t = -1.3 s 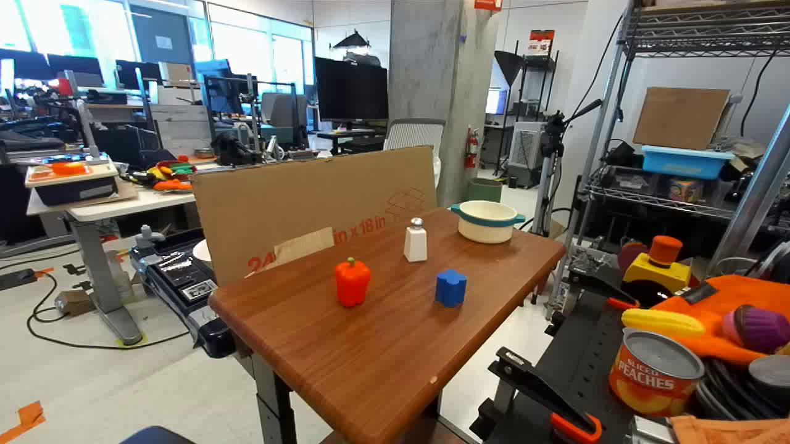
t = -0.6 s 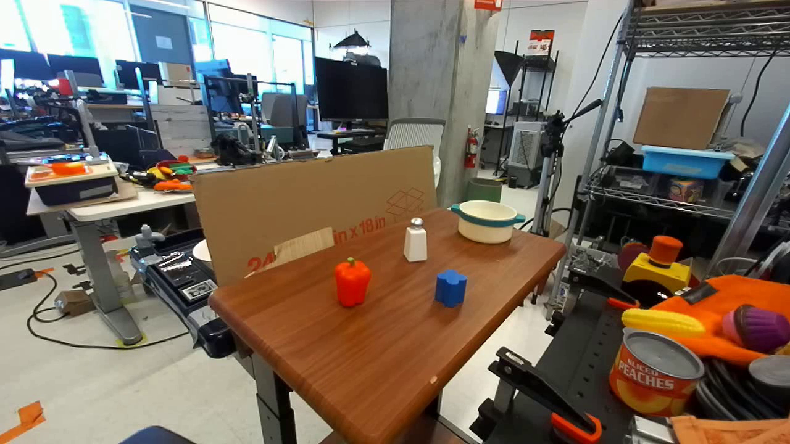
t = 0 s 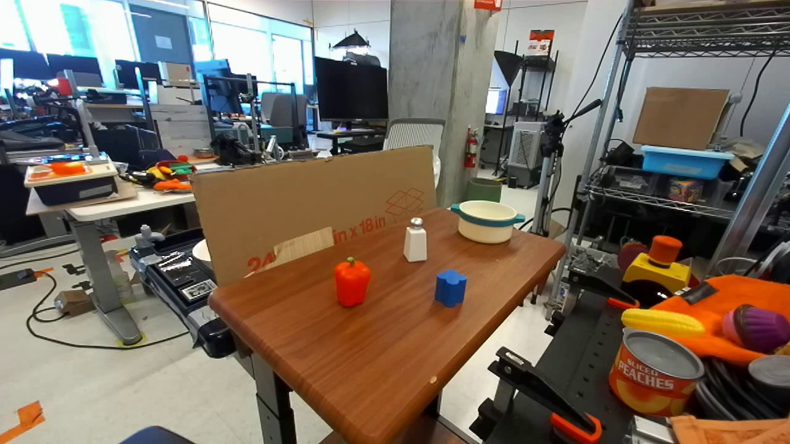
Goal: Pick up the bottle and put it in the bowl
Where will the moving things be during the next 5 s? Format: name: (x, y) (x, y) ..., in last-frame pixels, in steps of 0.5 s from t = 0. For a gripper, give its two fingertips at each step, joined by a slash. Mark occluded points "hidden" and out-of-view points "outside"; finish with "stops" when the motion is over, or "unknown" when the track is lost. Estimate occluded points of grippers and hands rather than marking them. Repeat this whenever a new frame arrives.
white shaker bottle with silver cap: (416, 241) (416, 241) (416, 241) (416, 241) (416, 241) (411, 235) (415, 193) (454, 169) (478, 181) (490, 205) (491, 217)
gripper: outside (478, 108)/(434, 112) (455, 166)/(414, 175) (444, 200)/(405, 213) (430, 216)/(394, 230) (420, 233)/(405, 240) (417, 190)/(403, 194) (463, 155)/(451, 158) (500, 176)/(487, 180) (505, 205)/(492, 210) (498, 211)/(485, 216)

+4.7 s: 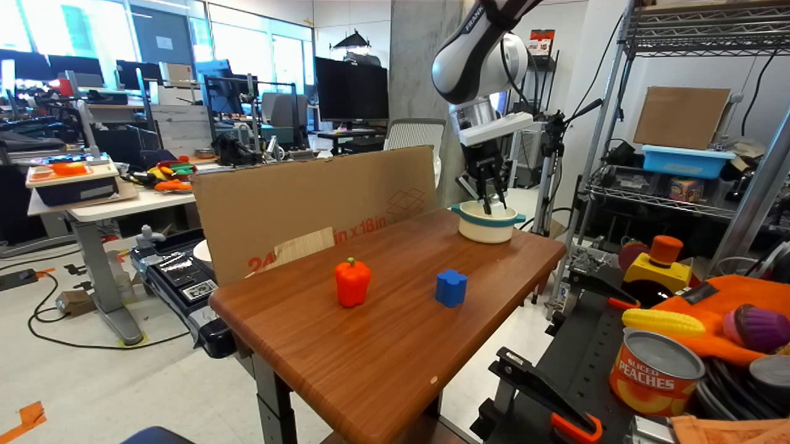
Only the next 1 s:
gripper: (502, 209)/(489, 213) (495, 212)/(481, 217) (495, 202)/(462, 212)

